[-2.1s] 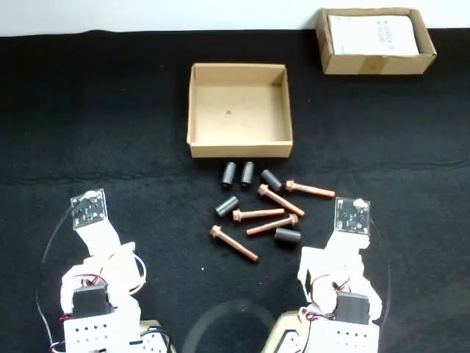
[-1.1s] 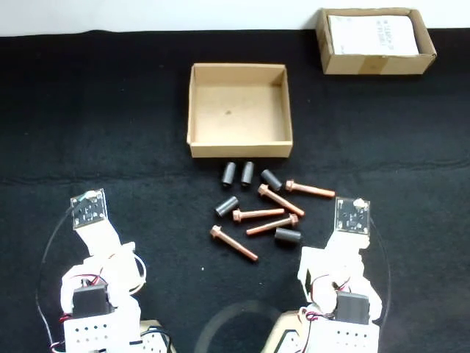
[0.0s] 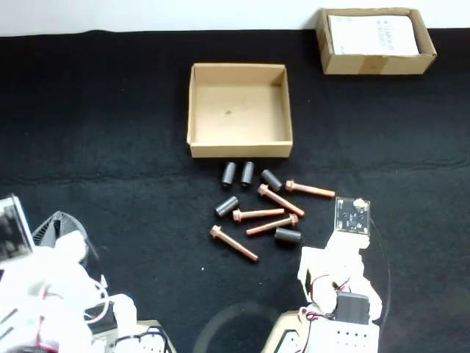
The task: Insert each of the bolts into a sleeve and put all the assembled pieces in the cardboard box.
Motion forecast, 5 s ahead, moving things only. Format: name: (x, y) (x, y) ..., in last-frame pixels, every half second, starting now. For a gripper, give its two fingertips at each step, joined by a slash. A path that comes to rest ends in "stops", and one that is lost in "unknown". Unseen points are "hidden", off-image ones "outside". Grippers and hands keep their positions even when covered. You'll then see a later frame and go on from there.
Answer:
left gripper: (57, 213)/(61, 213) (82, 208)/(117, 209) (136, 221)/(206, 219) (140, 227)/(222, 224) (114, 222)/(187, 218) (117, 221)/(184, 194) (120, 223)/(187, 195) (123, 225)/(190, 196) (123, 224)/(190, 195) (123, 224)/(191, 195) (140, 219)/(204, 198)
right gripper: (338, 268)/(331, 268) (338, 268)/(331, 268) (338, 268)/(331, 268) (376, 203)/(347, 199) (369, 207)/(342, 209) (288, 188)/(262, 201) (285, 183)/(261, 195) (281, 177)/(260, 188) (279, 175)/(262, 186) (281, 169)/(269, 177) (305, 174)/(294, 181)

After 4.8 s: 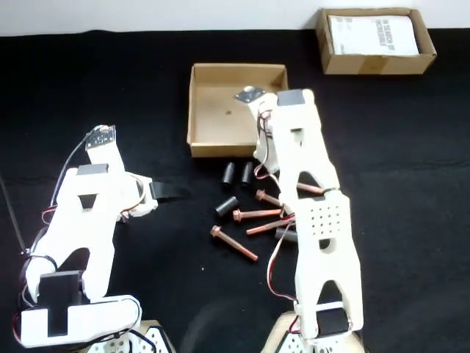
copper bolt: (311, 189) (311, 189) (311, 189) (311, 189) (311, 189) (312, 187) (314, 179) hidden hidden (317, 171) (312, 169)
left gripper: (123, 223)/(192, 193) (165, 213)/(224, 204) (208, 203)/(256, 214) (250, 193)/(288, 224) (273, 178)/(300, 197) (298, 186)/(317, 203) (300, 178)/(321, 189) (304, 175)/(338, 184) (303, 173)/(342, 178) (298, 170)/(331, 172) (299, 168)/(322, 170)
right gripper: (286, 159)/(274, 168) (335, 197)/(323, 200) (384, 235)/(372, 232) (433, 274)/(422, 264) (420, 275)/(407, 267) (412, 270)/(399, 262) (412, 270)/(399, 262) (412, 269)/(399, 261) (408, 264)/(394, 258) (401, 257)/(385, 252) (400, 257)/(384, 253)

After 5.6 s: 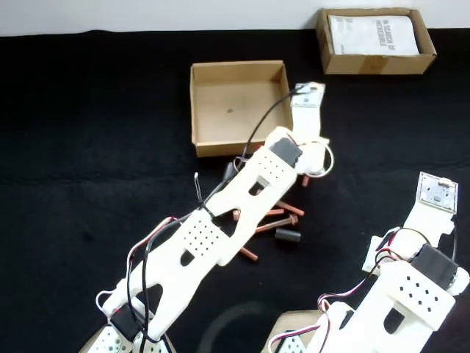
black sleeve: hidden hidden hidden hidden (371, 215) (361, 227) (360, 214) (355, 199) (324, 204) (318, 204) (318, 204)
copper bolt: (306, 166) (305, 165) (302, 163) (291, 155) hidden (198, 83) (163, 174) (203, 166) (269, 140) (330, 132) (342, 150)
left gripper: (301, 165)/(311, 166) (300, 164)/(311, 165) (297, 160)/(308, 162) (282, 139)/(292, 142) (245, 89)/(260, 95) (191, 66)/(213, 76) (157, 157)/(177, 168) (200, 152)/(217, 160) (272, 125)/(289, 135) (333, 114)/(349, 123) (345, 129)/(360, 138)
right gripper: (399, 258)/(383, 254) (399, 259)/(383, 255) (400, 257)/(385, 253) (400, 241)/(384, 238) (381, 210)/(362, 209) (373, 218)/(349, 216) (371, 217)/(346, 203) (364, 197)/(341, 185) (334, 200)/(313, 193) (328, 201)/(307, 195) (328, 201)/(307, 195)

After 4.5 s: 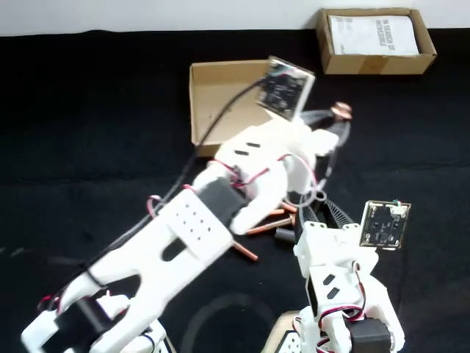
black sleeve: (318, 204) (318, 204) (318, 204) (318, 204) hidden (316, 208) (328, 194) (309, 150) hidden hidden hidden
copper bolt: (330, 132) (342, 150) (335, 164) (330, 168) (324, 189) (318, 205) (320, 197) (303, 154) (279, 118) (263, 110) (250, 113)
left gripper: (333, 114)/(349, 123) (345, 129)/(360, 138) (337, 144)/(351, 152) (331, 148)/(345, 156) (316, 171)/(339, 187) (295, 188)/(337, 215) (235, 187)/(260, 201) (137, 167)/(142, 169) (95, 171)/(100, 172) (95, 180)/(100, 181) (94, 181)/(99, 182)
right gripper: (328, 201)/(307, 195) (328, 201)/(307, 195) (327, 201)/(306, 195) (327, 201)/(306, 196) (327, 203)/(305, 197) (326, 204)/(303, 197) (339, 190)/(313, 181) (321, 146)/(296, 143) (290, 111)/(274, 119) (269, 104)/(261, 116) (250, 105)/(247, 118)

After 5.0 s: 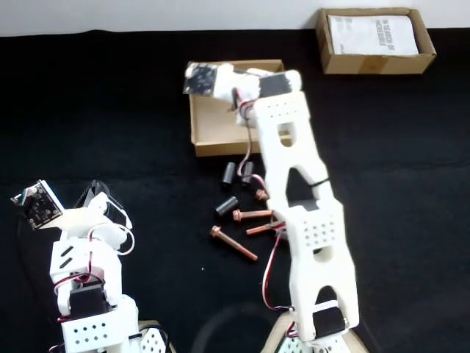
black sleeve: hidden hidden (244, 115) (241, 123) (237, 138) (236, 143) stops
copper bolt: (250, 113) (249, 115) (249, 117) (246, 125) (243, 139) (242, 144) stops
left gripper: (94, 181)/(99, 182) (94, 181)/(99, 182) (94, 181)/(99, 182) (94, 181)/(99, 182) (97, 188)/(102, 189) (94, 197)/(99, 197) stops
right gripper: (250, 105)/(247, 118) (263, 94)/(253, 108) (275, 84)/(260, 99) (298, 136)/(280, 152) (314, 218)/(299, 238) (308, 241)/(299, 265) (300, 233)/(293, 257) (296, 227)/(289, 249) (295, 221)/(291, 240) (300, 217)/(297, 232) (305, 185)/(302, 199)

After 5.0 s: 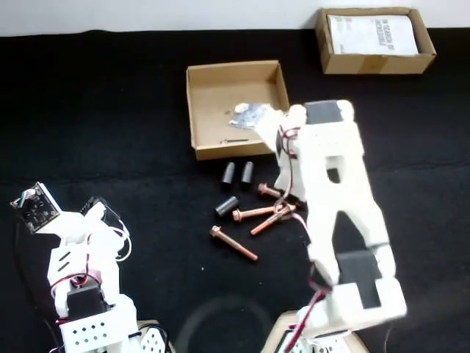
copper bolt: (234, 243) (234, 243) (234, 243) (234, 243) (234, 243) (234, 244) (230, 247) (228, 242) (230, 240) (226, 237) (220, 211)
left gripper: (93, 197)/(98, 197) (124, 211)/(134, 212) (155, 225)/(171, 226) (185, 237)/(208, 237) (208, 238)/(240, 235) (211, 243)/(242, 245) (216, 246)/(238, 250) (220, 239)/(235, 239) (210, 233)/(241, 234) (221, 227)/(231, 228) (215, 201)/(225, 201)
right gripper: (305, 185)/(302, 199) (323, 209)/(315, 220) (341, 233)/(329, 241) (357, 252)/(342, 258) (363, 254)/(348, 258) (363, 254)/(348, 258) (363, 253)/(348, 257) (363, 253)/(348, 257) (363, 252)/(348, 257) (363, 252)/(348, 257) (361, 240)/(346, 246)

